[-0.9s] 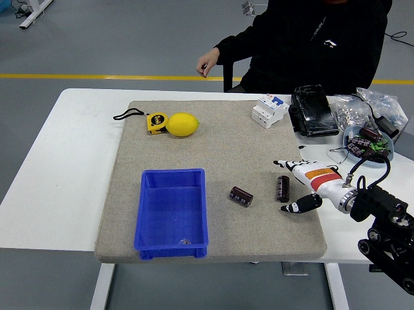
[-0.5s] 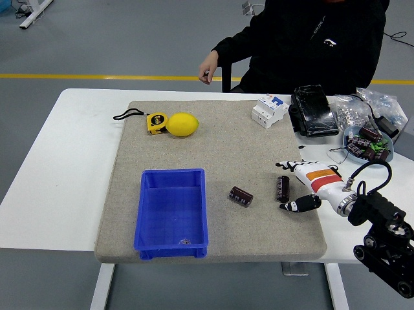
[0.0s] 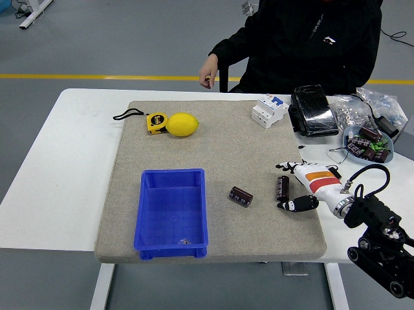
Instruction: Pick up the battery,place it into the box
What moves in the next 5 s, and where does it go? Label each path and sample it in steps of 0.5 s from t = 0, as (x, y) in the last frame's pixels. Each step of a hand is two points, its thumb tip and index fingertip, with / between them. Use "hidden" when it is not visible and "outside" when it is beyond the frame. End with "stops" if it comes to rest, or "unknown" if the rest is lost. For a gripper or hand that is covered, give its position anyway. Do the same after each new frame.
dark cylindrical battery: (283, 189) (283, 189) (283, 189) (283, 188) (282, 185) (246, 176) (188, 186) (153, 215) (151, 235) stops
right robot hand: (278, 205)/(276, 167) (279, 204)/(277, 167) (278, 204)/(275, 170) (278, 202)/(277, 175) (276, 199)/(277, 175) (239, 190)/(240, 166) (183, 202)/(181, 176) (151, 222)/(141, 184) (166, 203)/(157, 152) (217, 187)/(220, 159) (226, 201)/(231, 180)

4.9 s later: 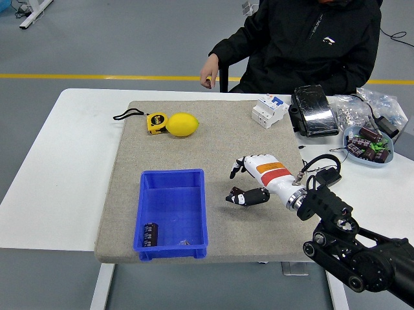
dark cylindrical battery: (241, 196) (241, 196) (241, 197) (244, 197) (245, 197) (241, 188) (210, 177) (172, 199) (172, 220) (184, 226) (182, 229)
right robot hand: (226, 199)/(231, 178) (228, 207)/(232, 188) (230, 206)/(232, 189) (234, 204)/(235, 191) (237, 203)/(237, 191) (234, 195)/(233, 182) (203, 186)/(200, 171) (166, 208)/(162, 191) (153, 225)/(147, 188) (168, 208)/(165, 155) (214, 182)/(219, 136)
human hand on the left: (212, 86)/(210, 88) (213, 83)/(210, 86) (212, 80)/(211, 83) (213, 78)/(212, 80) (212, 78)/(211, 81) (213, 83)/(210, 86) (214, 89)/(210, 91) (215, 92)/(209, 94) (215, 92)/(209, 95) (214, 91)/(210, 93) (210, 84)/(209, 86)

